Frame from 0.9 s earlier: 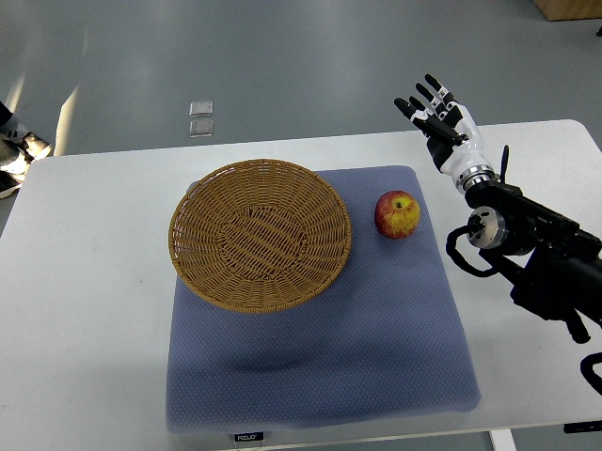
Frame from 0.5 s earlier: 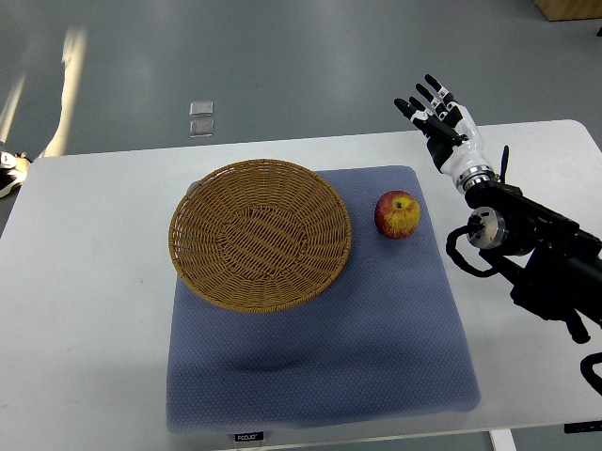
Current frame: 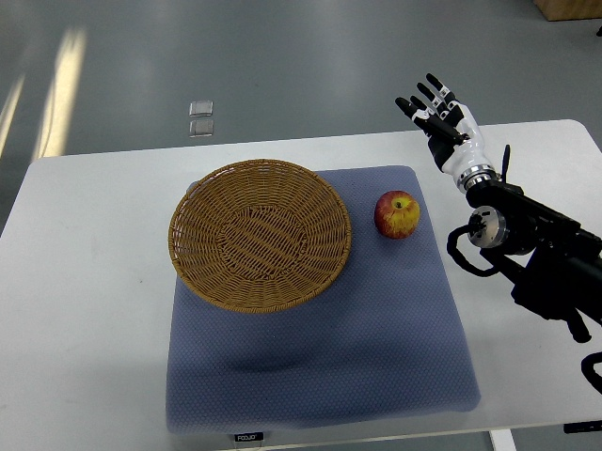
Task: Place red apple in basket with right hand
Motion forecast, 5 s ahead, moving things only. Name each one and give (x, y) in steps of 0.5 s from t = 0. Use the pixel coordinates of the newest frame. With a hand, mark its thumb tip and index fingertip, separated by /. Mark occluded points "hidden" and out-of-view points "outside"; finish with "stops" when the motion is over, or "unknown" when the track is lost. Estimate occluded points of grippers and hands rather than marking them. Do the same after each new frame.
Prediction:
red apple: (397, 215) (397, 215) (397, 215) (397, 215) (397, 215) (397, 215) (397, 215) (397, 215) (398, 216) (398, 201) (368, 162)
white and black robot hand: (398, 100)/(429, 75) (404, 101)/(435, 77) (408, 97)/(440, 73) (429, 104)/(457, 57) (431, 152)/(420, 83) (434, 212)/(391, 158) (428, 230)/(378, 186) (420, 237)/(368, 199) (419, 232)/(373, 204) (418, 215)/(374, 189) (389, 176)/(342, 150)

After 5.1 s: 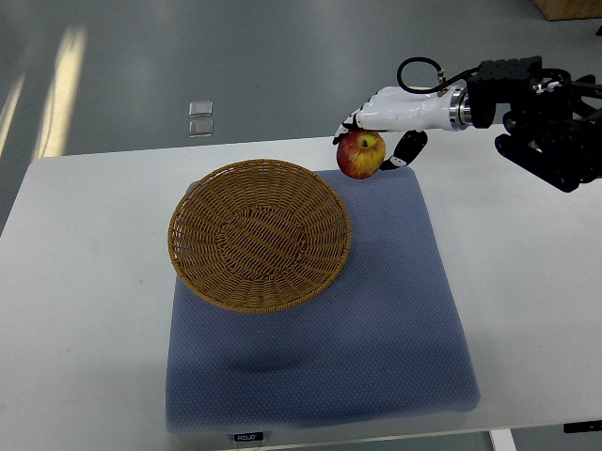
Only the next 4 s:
red apple: (360, 154) (310, 194) (267, 225) (266, 231) (265, 237) stops
white and black robot hand: (382, 167)/(335, 142) (332, 204)/(283, 183) (292, 234)/(239, 216) (296, 216)/(238, 191) (301, 198)/(237, 165) (287, 90)/(256, 8) (350, 44)/(378, 0) (372, 59)/(398, 24) (368, 69)/(386, 41)

